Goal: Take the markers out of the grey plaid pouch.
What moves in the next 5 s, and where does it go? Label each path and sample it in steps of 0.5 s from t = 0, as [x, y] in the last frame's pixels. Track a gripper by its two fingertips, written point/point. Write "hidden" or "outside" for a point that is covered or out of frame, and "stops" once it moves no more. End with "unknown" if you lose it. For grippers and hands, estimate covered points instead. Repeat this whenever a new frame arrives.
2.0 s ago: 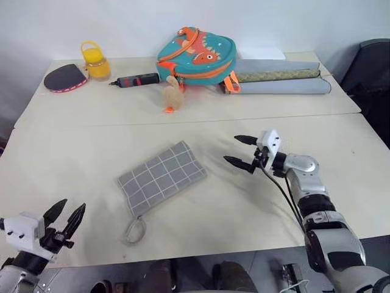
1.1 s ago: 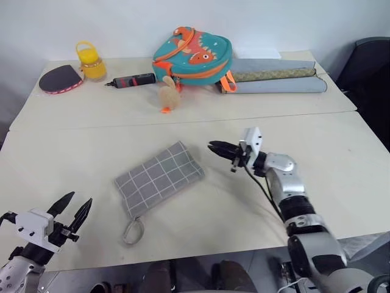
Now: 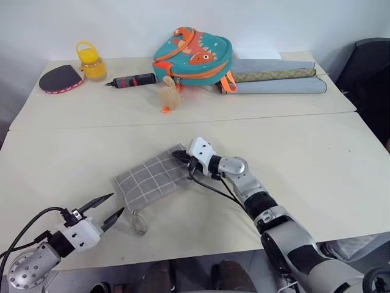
grey plaid pouch: [158, 178] [158, 178] [162, 173] [188, 160] [197, 155] [193, 155] [184, 157] [180, 156] [184, 154] [189, 155] [195, 157]
left gripper: [114, 193]/[124, 208] [132, 189]/[136, 203] [136, 186]/[136, 191] [165, 172]/[163, 178] [173, 166]/[171, 172] [167, 166]/[165, 171] [154, 168]/[153, 173] [150, 165]/[149, 171] [154, 161]/[153, 167] [161, 163]/[161, 168] [165, 162]/[166, 169]
right gripper: [172, 153]/[172, 154] [174, 152]/[174, 154] [185, 143]/[183, 149] [198, 194]/[196, 211] [178, 189]/[174, 202] [189, 177]/[185, 187] [214, 158]/[210, 168] [224, 139]/[218, 153] [190, 155]/[189, 161] [181, 159]/[181, 163] [182, 157]/[188, 168]

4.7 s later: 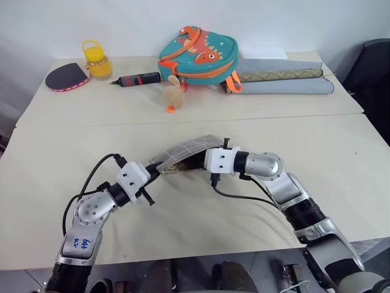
grey plaid pouch: [191, 154] [198, 159] [204, 161] [209, 161] [211, 163] [208, 160] [189, 142] [188, 135] [202, 139] [207, 142] [214, 149]
green highlighter: hidden hidden hidden hidden hidden [210, 160] [194, 143] hidden hidden hidden hidden
left gripper: [164, 162]/[163, 167] [166, 163]/[167, 170] [173, 165]/[176, 171] [185, 169]/[188, 173] [186, 170]/[189, 174] [184, 167]/[187, 170] [164, 151]/[166, 154] [165, 148]/[167, 151] [180, 155]/[183, 158] [185, 158]/[188, 161] [191, 163]/[194, 166]
right gripper: [182, 156]/[182, 162] [182, 157]/[192, 172] [186, 159]/[199, 174] [194, 160]/[199, 167] [192, 163]/[196, 170] [196, 159]/[199, 166] [209, 142]/[210, 147] [205, 134]/[207, 141] [194, 139]/[202, 147] [195, 145]/[203, 149] [200, 150]/[202, 156]

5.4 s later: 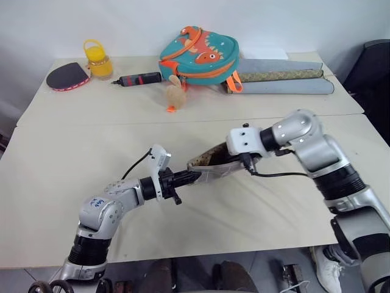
grey plaid pouch: [222, 161] [223, 164] [223, 167] [221, 168] [218, 167] [218, 165] [206, 147] [195, 143] [199, 141] [206, 142] [217, 151]
green highlighter: hidden hidden hidden hidden hidden [225, 164] [221, 139] [266, 141] [265, 156] stops
left gripper: [199, 170]/[202, 173] [198, 171]/[201, 174] [197, 173]/[200, 177] [197, 174]/[200, 177] [196, 174]/[199, 177] [194, 172]/[197, 175] [181, 153]/[184, 156] [167, 152]/[170, 155] [172, 153]/[174, 156] [181, 155]/[183, 158] [196, 162]/[199, 166]
right gripper: [208, 159]/[213, 165] [206, 162]/[211, 169] [206, 165]/[211, 172] [205, 167]/[209, 174] [202, 169]/[205, 174] [219, 160]/[219, 168] [214, 130]/[208, 143] [257, 134]/[253, 144] [244, 137]/[243, 151] [214, 114]/[214, 126] [215, 146]/[221, 154]

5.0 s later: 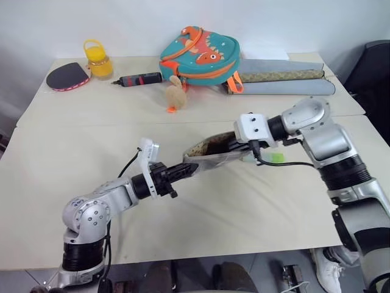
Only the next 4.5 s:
grey plaid pouch: [217, 151] [210, 156] [207, 158] [205, 160] [203, 153] [188, 132] [167, 128] [153, 138] [154, 142] [157, 144]
black marker with red cap: hidden hidden hidden hidden [211, 146] [195, 111] [206, 126] [233, 173] [229, 166] [230, 166]
left gripper: [196, 162]/[199, 166] [187, 166]/[190, 169] [184, 167]/[187, 170] [183, 168]/[186, 170] [180, 162]/[183, 165] [165, 145]/[168, 148] [144, 143]/[147, 147] [127, 153]/[133, 160] [122, 158]/[135, 169] [94, 176]/[110, 184]
right gripper: [215, 146]/[221, 154] [208, 151]/[214, 159] [195, 154]/[201, 162] [191, 158]/[196, 164] [202, 148]/[204, 155] [193, 107]/[193, 118] [203, 122]/[203, 132] [229, 169]/[229, 177] [234, 157]/[230, 174] [262, 160]/[255, 176]

